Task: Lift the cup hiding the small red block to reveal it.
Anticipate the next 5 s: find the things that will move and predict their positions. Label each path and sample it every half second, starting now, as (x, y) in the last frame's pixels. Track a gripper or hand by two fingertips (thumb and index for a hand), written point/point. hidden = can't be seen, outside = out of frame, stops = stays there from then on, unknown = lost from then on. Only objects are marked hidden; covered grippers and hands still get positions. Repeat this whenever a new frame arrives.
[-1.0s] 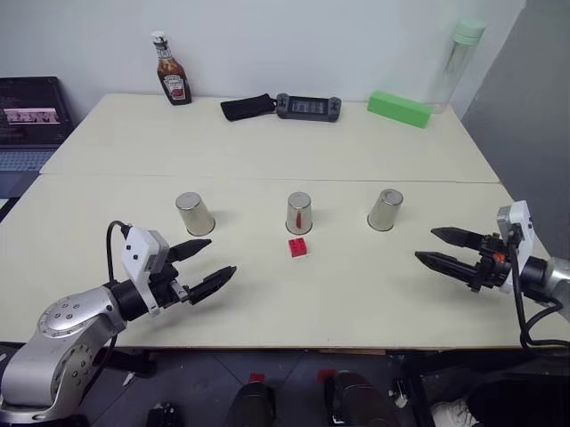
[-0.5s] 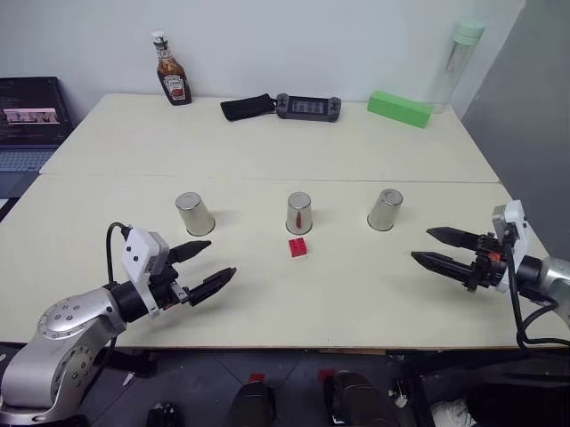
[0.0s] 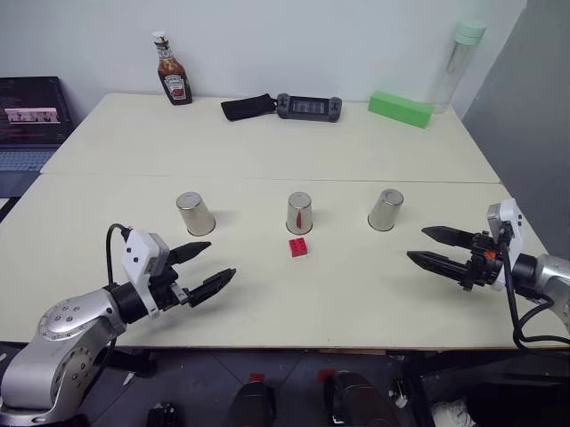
steel cup: (299, 213) (299, 213) (299, 213) (299, 213) (297, 228) (297, 231) (288, 213) (247, 197) (209, 207) stops
steel cup: (195, 214) (195, 214) (195, 214) (195, 214) (195, 214) (195, 214) (207, 218) (252, 216) (291, 205) stops
left gripper: (212, 243)/(236, 270) (211, 246)/(236, 271) (211, 240)/(237, 266) (210, 242)/(235, 267) (210, 246)/(235, 271) (210, 246)/(235, 271) (210, 246)/(235, 271) (208, 247)/(233, 272) (196, 243)/(224, 266) (171, 229)/(204, 246) (157, 217)/(194, 230)
right gripper: (421, 230)/(406, 253) (415, 230)/(402, 254) (404, 225)/(391, 252) (402, 228)/(388, 254) (399, 229)/(386, 255) (398, 227)/(386, 254) (396, 227)/(383, 254) (393, 228)/(380, 254) (374, 219)/(358, 247) (326, 198)/(303, 227) (287, 181)/(259, 211)
hand on the left: outside outside (432, 134)/(414, 136) (319, 212)/(277, 213) (312, 224)/(286, 235) (312, 234)/(289, 243) (312, 234)/(289, 238) outside (219, 210)/(192, 213) outside outside
hand on the right: outside outside outside outside outside outside (231, 170)/(212, 166) (258, 211)/(239, 221) (293, 204)/(281, 209) outside outside

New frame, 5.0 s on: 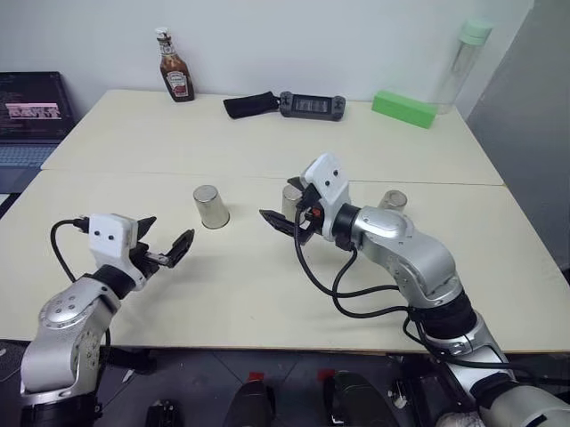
steel cup: (209, 207) (209, 207) (209, 207) (209, 207) (201, 209) (130, 199) (149, 222) (156, 228) stops
left gripper: (157, 217)/(194, 230) (172, 206)/(207, 218) (187, 195)/(220, 206) (195, 193)/(226, 202) (185, 197)/(215, 201) (107, 186)/(147, 190) (126, 212)/(163, 212) (133, 222)/(171, 225) (110, 193)/(151, 206) (144, 200)/(176, 219) (136, 211)/(167, 233)
right gripper: (287, 181)/(259, 211) (287, 176)/(259, 207) (279, 172)/(250, 206) (273, 175)/(246, 212) (274, 180)/(248, 215) (286, 193)/(260, 226) (281, 194)/(256, 228) (284, 194)/(259, 228) (285, 195)/(260, 229) (303, 192)/(280, 225) (407, 195)/(388, 227)

